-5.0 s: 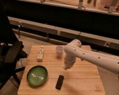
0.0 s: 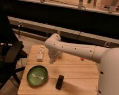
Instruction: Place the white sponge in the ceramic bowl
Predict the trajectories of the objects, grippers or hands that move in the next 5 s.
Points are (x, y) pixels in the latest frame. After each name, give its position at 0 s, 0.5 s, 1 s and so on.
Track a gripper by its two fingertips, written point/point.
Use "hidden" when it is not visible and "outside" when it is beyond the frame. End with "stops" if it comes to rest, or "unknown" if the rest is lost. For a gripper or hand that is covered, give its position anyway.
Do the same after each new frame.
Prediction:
robot's right gripper: (54, 61)/(54, 61) (52, 61)/(52, 61) (51, 61)/(50, 60) (49, 61)/(48, 60) (46, 61)/(45, 60) (45, 61)/(44, 60) (43, 61)/(42, 61) (42, 61)/(42, 61) (42, 62)/(41, 61) (41, 62)/(40, 62) (40, 62)/(40, 62)

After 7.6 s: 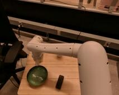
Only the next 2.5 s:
robot's right gripper: (40, 63)/(39, 63) (40, 63)/(39, 63) (40, 63)/(39, 63) (39, 63)/(38, 63) (38, 66)/(37, 66) (41, 70)/(33, 68)

